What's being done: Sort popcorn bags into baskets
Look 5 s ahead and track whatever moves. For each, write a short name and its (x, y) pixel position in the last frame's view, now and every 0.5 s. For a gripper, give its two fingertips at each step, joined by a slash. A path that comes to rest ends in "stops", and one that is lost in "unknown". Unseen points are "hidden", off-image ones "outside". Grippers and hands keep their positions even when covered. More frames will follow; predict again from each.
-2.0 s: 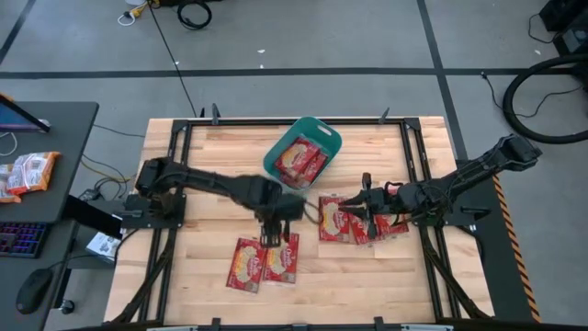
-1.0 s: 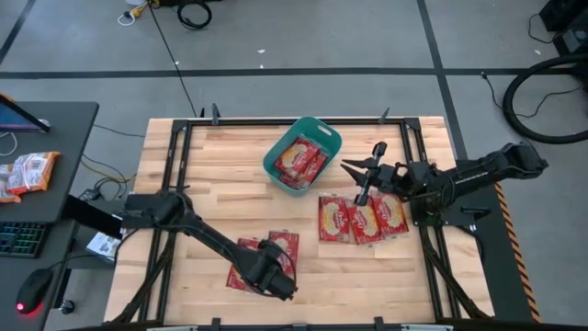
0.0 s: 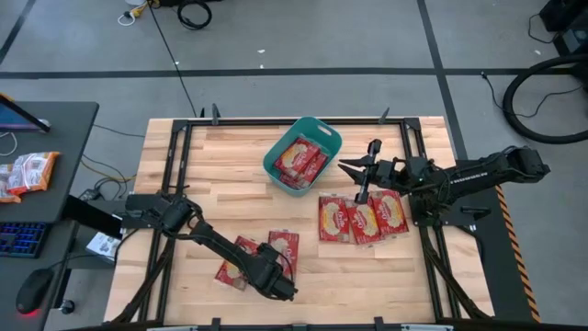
red popcorn bag: (237, 263) (246, 241) (266, 196) (288, 166) (301, 149) (299, 151) stops
red popcorn bag: (281, 257) (281, 257) (281, 257) (281, 257) (281, 257) (281, 257) (281, 257) (281, 257) (279, 256) (271, 252) (262, 243)
robot's left gripper: (249, 270)/(250, 271) (250, 258)/(250, 258) (267, 208)/(267, 208) (293, 161)/(293, 161) (300, 151)/(300, 152) (297, 152)/(300, 157) (308, 194)/(309, 203) (300, 242)/(299, 251) (284, 250)/(284, 259) (261, 240)/(258, 248) (251, 241)/(249, 250)
robot's right gripper: (338, 164)/(339, 160) (336, 171)/(336, 167) (334, 190)/(333, 186) (336, 206)/(335, 202) (337, 208)/(337, 205) (337, 208)/(336, 204) (336, 208)/(336, 204) (335, 202)/(335, 198) stops

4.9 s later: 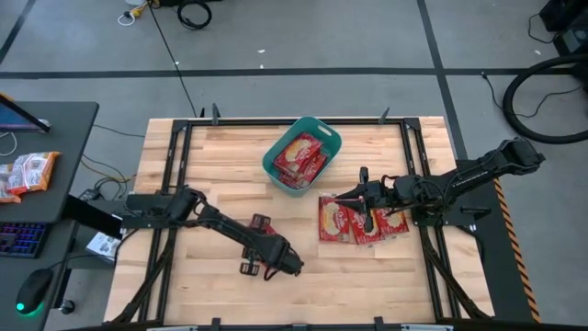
robot's left gripper: (250, 236)/(247, 245) (259, 252)/(256, 260) (255, 248)/(251, 255) (257, 250)/(256, 252) (257, 245)/(257, 245) (261, 244)/(261, 244) (259, 250)/(258, 261) (260, 249)/(258, 260) (260, 251)/(259, 256) (260, 254)/(260, 254) (264, 250)/(264, 250)
robot's right gripper: (335, 201)/(335, 198) (335, 201)/(335, 197) (335, 202)/(335, 198) (335, 202)/(335, 198) (335, 202)/(335, 198) (335, 202)/(335, 198) (335, 202)/(335, 198) (335, 202)/(335, 198) (335, 202)/(335, 198) (335, 202)/(335, 198) (330, 218)/(330, 214)

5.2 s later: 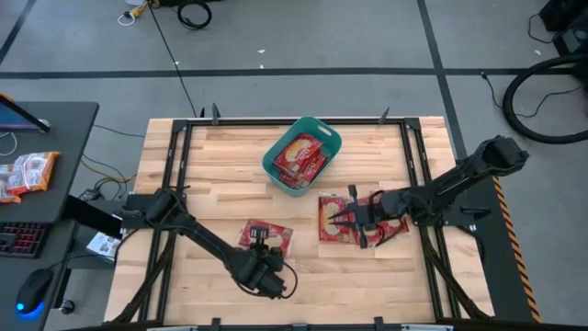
robot's left gripper: (264, 249)/(264, 249) (263, 248)/(263, 249) (261, 244)/(260, 255) (254, 242)/(253, 250) (254, 245)/(254, 246) (258, 247)/(258, 247) (260, 247)/(260, 247) (265, 247)/(265, 247) (268, 243)/(268, 247) (273, 236)/(275, 248) (271, 239)/(271, 243)
robot's right gripper: (329, 224)/(328, 219) (315, 245)/(313, 231) (309, 250)/(307, 234) (309, 250)/(307, 234) (309, 252)/(306, 236) (309, 252)/(306, 237) (297, 256)/(293, 242) (290, 250)/(288, 238) (290, 243)/(290, 242) (291, 235)/(291, 234) (291, 235)/(291, 235)

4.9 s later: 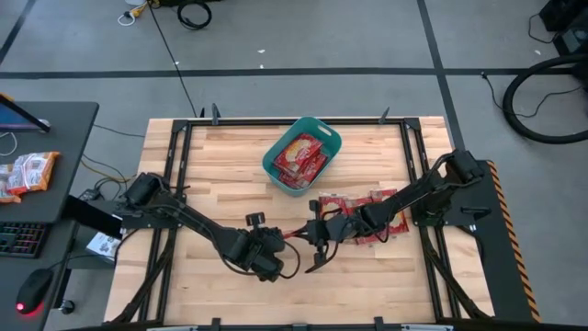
red popcorn bag: (274, 238) (276, 232) (278, 207) (283, 160) (295, 144) (297, 147) stops
robot's left gripper: (271, 237)/(273, 244) (266, 236)/(267, 239) (280, 214)/(281, 217) (292, 167)/(294, 169) (291, 146)/(292, 147) (292, 144)/(294, 146) (295, 141)/(302, 150) (306, 173)/(307, 183) (304, 181)/(304, 191) (299, 176)/(299, 186) (281, 185)/(281, 196)
robot's right gripper: (292, 235)/(291, 234) (296, 233)/(295, 226) (320, 205)/(321, 197) (327, 206)/(328, 199) (329, 204)/(330, 196) (329, 205)/(330, 197) (330, 206)/(331, 198) (334, 209)/(335, 202) (325, 225)/(326, 218) (315, 239)/(315, 232) (308, 247)/(310, 236)

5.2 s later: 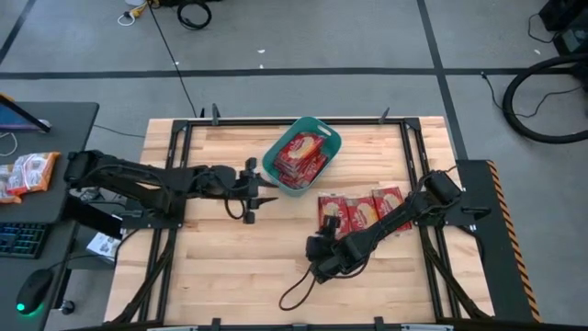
red popcorn bag: (334, 219) (334, 219) (334, 219) (334, 218) (334, 219) (330, 221) (325, 210) (327, 180) (317, 163) (306, 146) (300, 144)
robot's left gripper: (278, 187)/(277, 198) (280, 184)/(281, 195) (279, 186)/(279, 196) (278, 187)/(278, 197) (278, 189)/(278, 199) (280, 202)/(277, 214) (277, 200)/(275, 213) (269, 206)/(268, 216) (258, 201)/(257, 211) stops
robot's right gripper: (314, 247)/(316, 234) (319, 247)/(322, 233) (319, 248)/(323, 235) (323, 246)/(326, 234) (329, 237)/(329, 236) (325, 233)/(325, 232) (329, 210)/(329, 209) (324, 174)/(324, 174) (312, 135)/(312, 135) (308, 130)/(308, 130) (285, 151)/(286, 151)

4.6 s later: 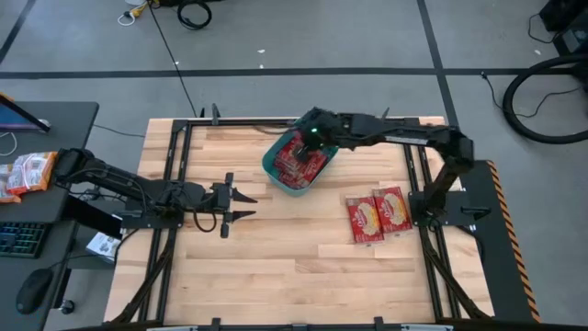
robot's right gripper: (301, 139)/(301, 138) (283, 151)/(283, 151) (281, 155)/(285, 150) (291, 142)/(296, 137) (295, 140)/(300, 136) (308, 174)/(313, 168) (342, 212)/(349, 206) (351, 224)/(361, 217) (348, 227)/(357, 219) (355, 225)/(362, 218) (362, 227)/(362, 226)

